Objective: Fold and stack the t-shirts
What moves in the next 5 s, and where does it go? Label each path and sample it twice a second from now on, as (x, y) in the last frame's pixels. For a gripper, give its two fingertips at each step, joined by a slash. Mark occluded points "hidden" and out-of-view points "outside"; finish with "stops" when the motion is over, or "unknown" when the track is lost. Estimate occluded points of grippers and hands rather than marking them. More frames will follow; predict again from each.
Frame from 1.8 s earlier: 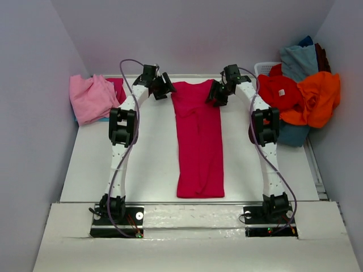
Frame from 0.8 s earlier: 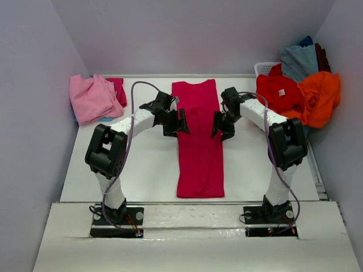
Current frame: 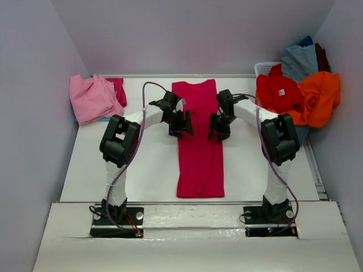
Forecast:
crimson t-shirt: (199, 140) (199, 140) (195, 134) (191, 129) stops
left gripper: (181, 138)/(193, 135) (181, 138)/(193, 135) (178, 131)/(189, 128) (172, 123)/(182, 119) (173, 124)/(184, 121) (175, 133)/(187, 132) (174, 149)/(187, 150) (172, 161)/(184, 161) (171, 163)/(183, 163) (170, 165)/(182, 165) (170, 165)/(182, 166)
right gripper: (208, 139)/(217, 142) (206, 141)/(216, 143) (202, 135)/(210, 137) (201, 130)/(209, 132) (200, 129)/(208, 130) (199, 136)/(208, 136) (199, 157)/(208, 157) (198, 173)/(207, 173) (200, 180)/(207, 180) (204, 186)/(212, 185) (204, 184)/(212, 184)

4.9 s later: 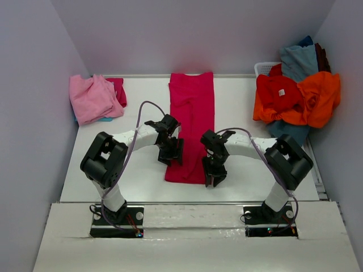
left gripper: (170, 165)/(182, 165) (170, 165)/(182, 166) (169, 164)/(181, 164) (169, 163)/(180, 163) (168, 161)/(179, 161) (168, 160)/(179, 160) (168, 159)/(179, 159) (166, 162)/(177, 162) (163, 166)/(174, 167) (160, 171)/(171, 172) (157, 176)/(170, 174)
right gripper: (206, 187)/(214, 187) (195, 171)/(202, 171) (197, 175)/(204, 175) (199, 179)/(207, 180) (201, 182)/(208, 182) (199, 179)/(207, 179) (196, 175)/(205, 175) (196, 177)/(205, 177) (197, 178)/(207, 179) (198, 180)/(209, 180) (199, 186)/(212, 188)

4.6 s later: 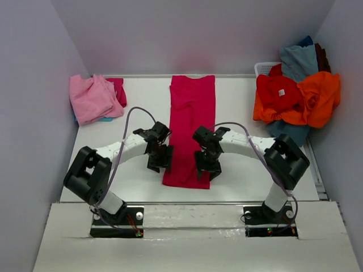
left gripper: (159, 172)/(170, 173) (157, 177)/(170, 174) (161, 186)/(171, 179) (163, 188)/(172, 180) (163, 186)/(172, 176) (164, 183)/(174, 174) (164, 181)/(173, 175) (164, 180)/(171, 176) stops
right gripper: (199, 180)/(209, 181) (199, 188)/(212, 190) (200, 185)/(212, 192) (201, 184)/(212, 193) (196, 179)/(206, 189) (196, 180)/(205, 190) (197, 183)/(203, 190) (199, 185)/(204, 189) (200, 184)/(204, 188) stops

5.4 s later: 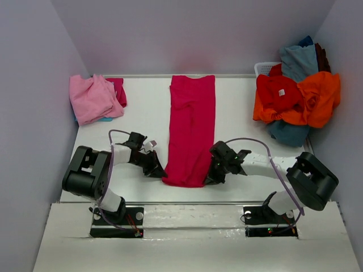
crimson t-shirt: (191, 132) (190, 135) (189, 135) (189, 132) (189, 129) (189, 124) (189, 120) stops
left gripper: (163, 177)/(168, 177) (165, 183)/(169, 182) (166, 179)/(171, 178) (168, 168)/(172, 167) (169, 156)/(173, 155) (170, 138)/(174, 137) (168, 123)/(172, 121) (167, 122)/(174, 117) (166, 122)/(175, 115) (168, 125)/(178, 118) (171, 128)/(182, 122)
right gripper: (204, 183)/(206, 184) (206, 185)/(208, 187) (206, 180)/(209, 182) (206, 170)/(208, 171) (205, 160)/(208, 161) (200, 137)/(203, 138) (199, 118)/(202, 119) (198, 117)/(202, 118) (197, 119)/(206, 121) (196, 117)/(206, 120) (196, 114)/(204, 117)

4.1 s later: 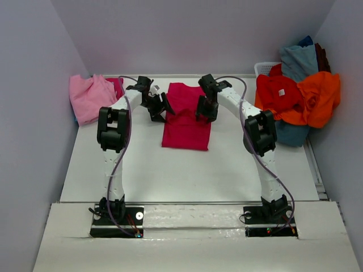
left gripper: (166, 122)/(175, 114) (169, 126)/(179, 119) (172, 129)/(182, 123) (175, 133)/(186, 127) (180, 140)/(191, 136) (181, 144)/(192, 140) (181, 144)/(192, 141) (180, 143)/(191, 140) (175, 122)/(188, 119) (171, 123)/(183, 119) (168, 124)/(180, 120)
right gripper: (197, 119)/(207, 122) (196, 116)/(206, 119) (196, 113)/(204, 117) (195, 110)/(202, 114) (192, 111)/(197, 113) (187, 108)/(191, 110) (188, 106)/(193, 108) (192, 106)/(201, 109) (199, 117)/(205, 119) (197, 129)/(202, 131) (197, 125)/(201, 126)

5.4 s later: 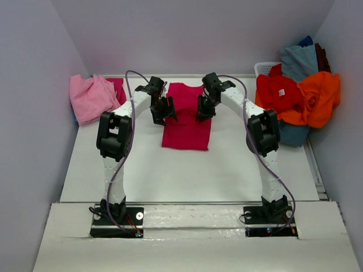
left gripper: (166, 125)/(178, 121) (167, 119)/(179, 115) (166, 114)/(177, 110) (163, 113)/(174, 109) (160, 115)/(172, 110) (156, 120)/(168, 116) (154, 126)/(167, 122) (156, 122)/(169, 117) (159, 116)/(171, 111) (159, 112)/(172, 107) (159, 112)/(171, 107)
right gripper: (196, 120)/(200, 121) (197, 119)/(201, 120) (199, 113)/(204, 114) (203, 110)/(208, 112) (207, 115)/(212, 116) (207, 121)/(212, 123) (205, 120)/(210, 122) (203, 117)/(208, 119) (201, 114)/(207, 116) (201, 109)/(207, 111) (205, 115)/(210, 117)

